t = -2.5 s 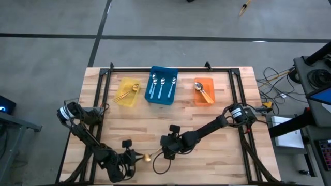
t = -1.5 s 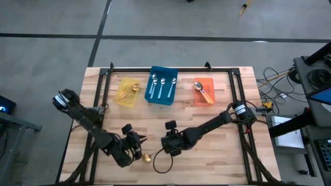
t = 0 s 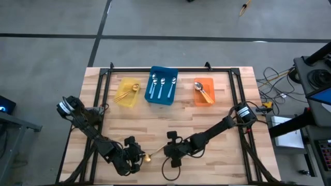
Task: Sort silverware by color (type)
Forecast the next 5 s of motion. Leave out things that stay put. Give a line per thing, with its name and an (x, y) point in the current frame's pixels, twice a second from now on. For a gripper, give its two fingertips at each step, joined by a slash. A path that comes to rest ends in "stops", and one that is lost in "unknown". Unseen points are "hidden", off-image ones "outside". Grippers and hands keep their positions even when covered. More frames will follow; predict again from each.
gold spoon: (156, 152) (156, 152) (155, 151) (154, 149) (154, 145) (155, 141) (157, 139) (159, 137) (160, 138) (159, 140) (160, 141)
robot's left gripper: (145, 154)/(145, 155) (144, 159)/(144, 160) (143, 161)/(143, 163) (143, 159)/(144, 161) (144, 152)/(144, 154) (141, 142)/(141, 144) (144, 134)/(145, 136) (146, 129)/(147, 131) (144, 136)/(145, 137) (147, 135)/(148, 137) (148, 128)/(148, 129)
robot's right gripper: (164, 150)/(164, 149) (158, 153)/(158, 152) (155, 149)/(155, 148) (155, 145)/(155, 144) (159, 141)/(159, 140) (162, 134)/(161, 133) (166, 135)/(166, 134) (165, 140)/(165, 140) (169, 136)/(169, 135) (169, 142)/(169, 142) (160, 146)/(161, 146)

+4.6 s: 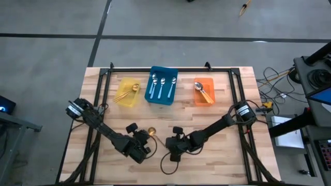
gold spoon: (159, 140) (160, 141) (160, 141) (160, 141) (153, 144) (150, 145) (149, 145) (149, 145) (149, 145) (148, 145) (146, 143)
robot's left gripper: (147, 134)/(148, 135) (147, 130)/(148, 131) (153, 143)/(155, 144) (150, 141)/(151, 142) (148, 144)/(149, 146) (146, 145)/(148, 146) (145, 143)/(147, 144) (144, 139)/(150, 142) (144, 141)/(150, 142) (144, 139)/(149, 141) (144, 139)/(145, 139)
robot's right gripper: (168, 144)/(168, 143) (162, 145)/(162, 145) (170, 136)/(170, 135) (166, 144)/(166, 143) (158, 150)/(158, 149) (151, 147)/(151, 147) (170, 130)/(170, 130) (182, 123)/(182, 122) (184, 114)/(184, 113) (182, 111)/(183, 110) (181, 110)/(182, 109)

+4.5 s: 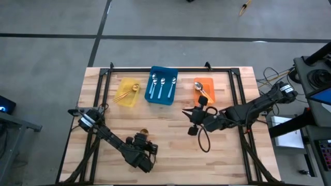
gold spoon: (148, 145) (146, 143) (143, 141) (136, 131) (127, 109) (123, 91) (121, 79) (121, 81) (122, 87) (125, 90) (126, 91)
robot's left gripper: (144, 139)/(149, 141) (144, 139)/(145, 139) (145, 136)/(145, 136) (143, 128)/(143, 128) (131, 107)/(131, 107) (124, 86)/(124, 86) (122, 76)/(122, 76) (126, 79)/(126, 79) (123, 88)/(123, 88) (128, 90)/(128, 90) (130, 88)/(130, 88)

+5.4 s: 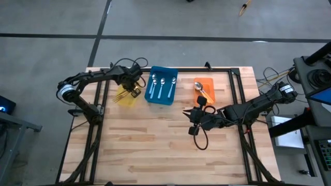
robot's left gripper: (131, 88)/(131, 88) (131, 87)/(132, 88) (139, 95)/(140, 97) (137, 113)/(138, 116) (134, 113)/(134, 114) (135, 108)/(135, 110) (132, 111)/(132, 112) (129, 118)/(128, 119) (133, 109)/(132, 110) stops
robot's right gripper: (183, 112)/(183, 111) (183, 112)/(184, 111) (181, 112)/(181, 111) (175, 112)/(175, 111) (176, 111)/(177, 110) (178, 110)/(178, 109) (188, 109)/(188, 108) (198, 108)/(198, 107) stops

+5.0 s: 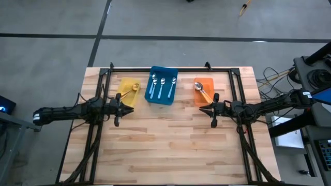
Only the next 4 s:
robot's right gripper: (199, 109)/(199, 108) (199, 109)/(199, 108) (199, 108)/(199, 107) (204, 109)/(204, 108) (211, 108)/(211, 107) (209, 107)/(209, 106) stops

